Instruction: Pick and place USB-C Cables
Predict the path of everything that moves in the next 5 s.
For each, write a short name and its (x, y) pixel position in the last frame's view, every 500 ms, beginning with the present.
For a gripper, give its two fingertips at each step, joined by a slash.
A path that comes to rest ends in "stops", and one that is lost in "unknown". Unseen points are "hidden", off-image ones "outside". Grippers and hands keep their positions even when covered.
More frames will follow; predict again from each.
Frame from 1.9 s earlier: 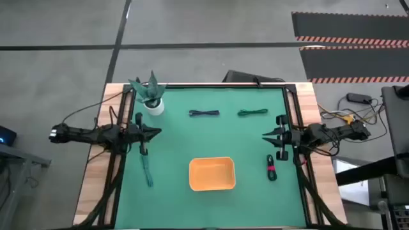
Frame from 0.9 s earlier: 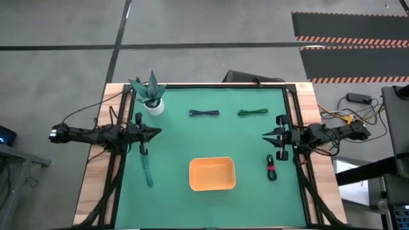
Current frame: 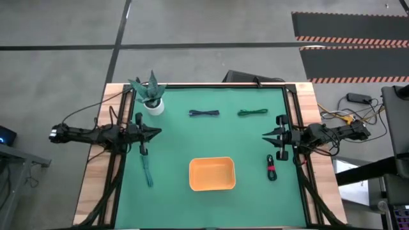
robot's left gripper: (161, 131)/(161, 131) (161, 131)/(161, 131) (161, 131)/(161, 131) (161, 131)/(161, 131) (161, 131)/(161, 131) (161, 130)/(161, 130) (156, 124)/(156, 124) (144, 116)/(144, 116) (141, 114)/(141, 114) (141, 114)/(141, 114) (132, 109)/(132, 109)
robot's right gripper: (260, 139)/(260, 138) (260, 139)/(260, 138) (260, 139)/(260, 138) (260, 139)/(260, 138) (260, 139)/(260, 138) (260, 139)/(260, 138) (262, 136)/(262, 134) (259, 126)/(260, 125) (249, 117)/(250, 115) (246, 106)/(247, 105) (245, 99)/(245, 99)

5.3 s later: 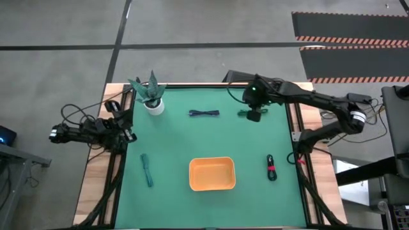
dark green bundled cable: (252, 112) (252, 112) (252, 112) (252, 112) (252, 112) (253, 113) (250, 110) (241, 105) (233, 106) (222, 117) (218, 128)
robot's right gripper: (247, 102)/(247, 102) (247, 108)/(247, 107) (250, 110)/(250, 104) (252, 112)/(252, 107) (252, 113)/(252, 110) (252, 112)/(252, 111) (250, 110)/(250, 109) (238, 104)/(239, 103) (231, 107)/(231, 106) (219, 119)/(219, 118) (217, 130)/(217, 130)

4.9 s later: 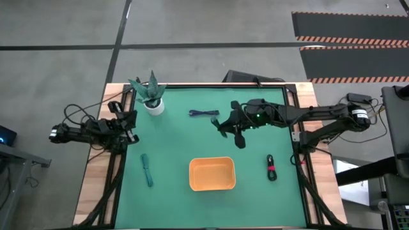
dark green bundled cable: (219, 127) (218, 133) (215, 137) (213, 144) (210, 155) (212, 161) (215, 167) (216, 169) (214, 169) (213, 169) (211, 169)
robot's right gripper: (217, 128)/(217, 128) (217, 135)/(217, 134) (214, 139)/(214, 138) (213, 146)/(213, 145) (209, 159)/(209, 158) (204, 169)/(204, 168) (213, 171)/(213, 170) (215, 169)/(215, 168) (213, 169)/(212, 168) stops

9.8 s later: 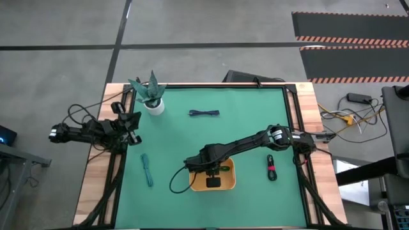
robot's left gripper: (142, 114)/(142, 114) (142, 113)/(142, 113) (142, 113)/(142, 113) (141, 113)/(141, 113) (142, 113)/(142, 113) (148, 114)/(148, 114) (162, 111)/(162, 111) (181, 113)/(181, 113) (194, 136)/(194, 136) (195, 155)/(195, 155) (164, 165)/(164, 165)
robot's right gripper: (212, 170)/(212, 168) (212, 171)/(211, 167) (211, 171)/(211, 166) (208, 169)/(208, 164) (208, 161)/(207, 157) (210, 151)/(210, 147) (224, 145)/(224, 142) (231, 142)/(231, 139) stops

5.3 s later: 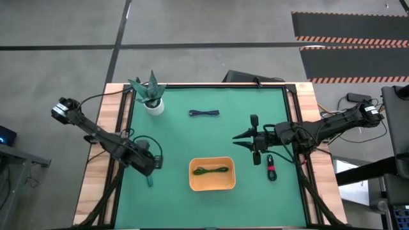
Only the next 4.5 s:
teal bundled cable: (147, 170) (147, 170) (147, 170) (147, 170) (147, 170) (147, 170) (146, 170) (144, 170) (145, 170) (155, 170)
robot's left gripper: (152, 167)/(152, 167) (148, 168)/(149, 168) (142, 167)/(152, 168) (140, 165)/(151, 166) (142, 166)/(150, 167) (144, 166)/(149, 166) (148, 164)/(148, 164) (147, 164)/(148, 164) (151, 164)/(151, 164) (159, 161)/(159, 161)
robot's right gripper: (233, 142)/(233, 139) (233, 142)/(233, 139) (233, 142)/(233, 139) (233, 141)/(233, 138) (233, 140)/(233, 137) (233, 140)/(233, 137) (233, 140)/(233, 137) (233, 140)/(233, 137) (234, 140)/(234, 137) (241, 138)/(241, 135)

